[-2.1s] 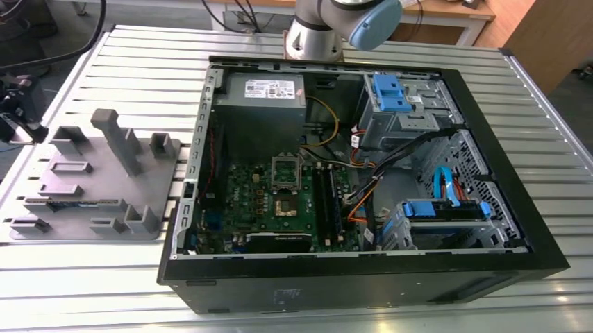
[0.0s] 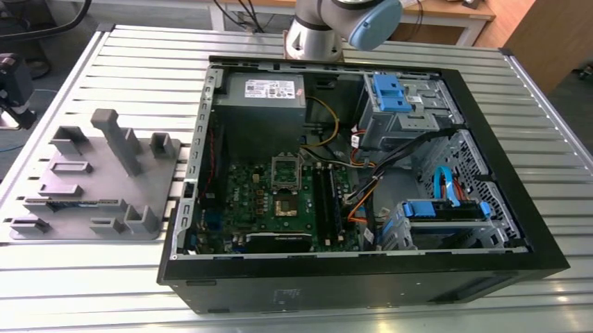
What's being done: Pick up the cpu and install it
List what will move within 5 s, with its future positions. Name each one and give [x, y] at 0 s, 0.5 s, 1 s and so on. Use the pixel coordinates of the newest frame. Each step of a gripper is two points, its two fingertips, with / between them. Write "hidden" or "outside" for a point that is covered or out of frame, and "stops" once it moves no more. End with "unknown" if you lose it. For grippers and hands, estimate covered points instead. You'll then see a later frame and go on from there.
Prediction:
square silver CPU chip: [7, 121] [6, 120] [6, 119] [5, 117] [3, 117] [3, 116] stops
gripper: [32, 147]/[4, 148] [31, 146]/[3, 147] [31, 145]/[2, 146] [30, 144]/[1, 145] [28, 142]/outside [28, 141]/outside [27, 141]/outside [27, 140]/outside stops

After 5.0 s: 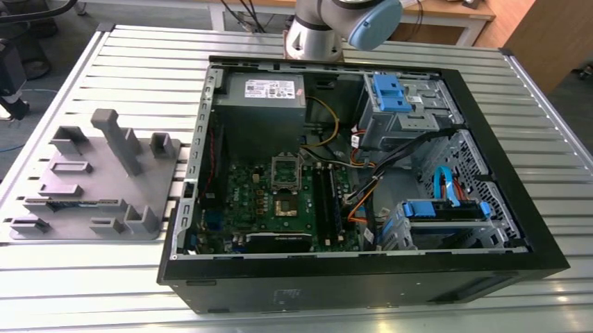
square silver CPU chip: [0, 112] [0, 110] [0, 108] [0, 105] [0, 103] hidden hidden hidden [0, 100] stops
gripper: [25, 137]/outside [24, 137]/outside [22, 134]/outside [19, 131]/outside [17, 128]/outside [14, 125]/outside [14, 125]/outside [14, 125]/outside [17, 125]/outside [20, 125]/outside [24, 125]/outside

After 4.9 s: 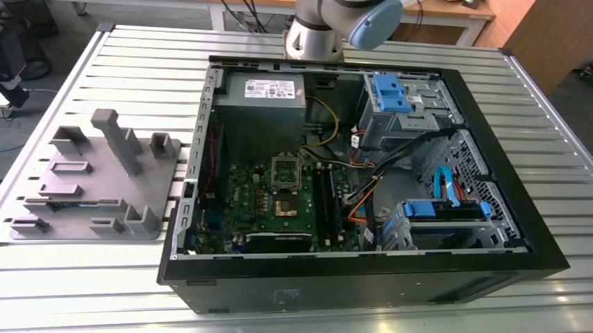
square silver CPU chip: [0, 100] [3, 100] [8, 100] [15, 100] [21, 100] [29, 100] [36, 100] [43, 101] [51, 101] [58, 101] [66, 101]
gripper: [23, 125]/outside [28, 125]/outside [32, 125]/[2, 126] [38, 124]/[7, 126] [43, 124]/[13, 125] [50, 124]/[19, 125] [56, 124]/[26, 125] [64, 124]/[34, 125] [72, 124]/[42, 125] [80, 123]/[50, 125] [88, 123]/[58, 124]

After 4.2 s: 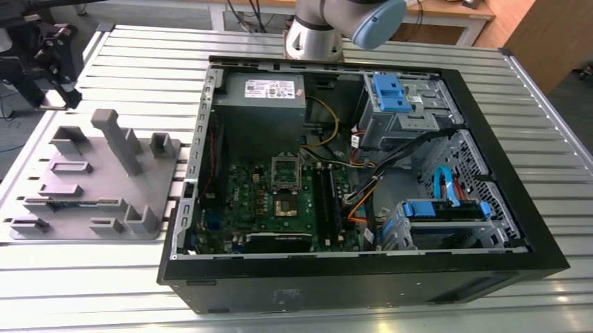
square silver CPU chip: [54, 101] [61, 101] [69, 101] [76, 102] [83, 102] [91, 102] [99, 103] [106, 103] [113, 103] [120, 103] [128, 103]
gripper: [75, 124]/[45, 125] [83, 123]/[53, 124] [91, 123]/[61, 124] [98, 123]/[68, 124] [105, 123]/[76, 124] [112, 123]/[83, 124] [119, 122]/[90, 124] [126, 122]/[96, 123] [132, 122]/[103, 123] [139, 122]/[110, 123] [146, 122]/[117, 123]

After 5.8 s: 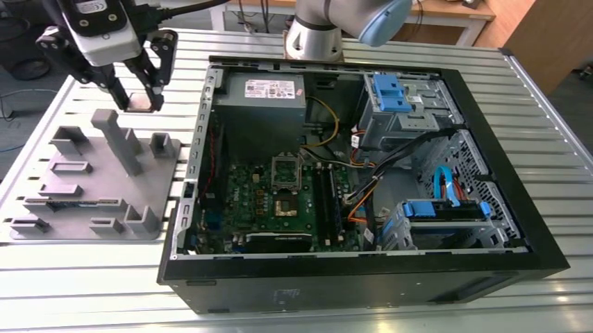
square silver CPU chip: [139, 104] [147, 104] [154, 104] [162, 104] [168, 104] [175, 104] [182, 104] [188, 104] [194, 105] [200, 105] [206, 105]
gripper: [158, 122]/[128, 123] [165, 121]/[136, 122] [172, 121]/[143, 122] [179, 121]/[150, 122] [186, 121]/[157, 122] [192, 121]/[164, 122] [199, 121]/[170, 122] [205, 120]/[177, 121] [212, 120]/[183, 121] [217, 120]/[188, 121] [222, 120]/[193, 121]

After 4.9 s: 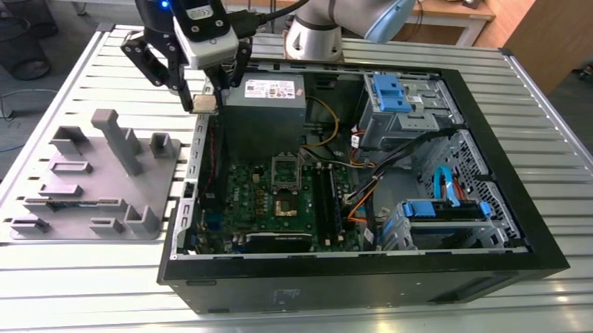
square silver CPU chip: [205, 105] [211, 105] [216, 105] [223, 105] [229, 105] [235, 105] [241, 105] [246, 105] [253, 105] [260, 106] [265, 106]
gripper: [221, 120]/[192, 121] [226, 120]/[198, 121] [232, 120]/[204, 121] [238, 120]/[210, 121] [244, 119]/[216, 120] [250, 119]/[222, 120] [256, 119]/[228, 120] [263, 119]/[234, 120] [269, 119]/[241, 120] [275, 119]/[247, 120] [281, 118]/[253, 119]

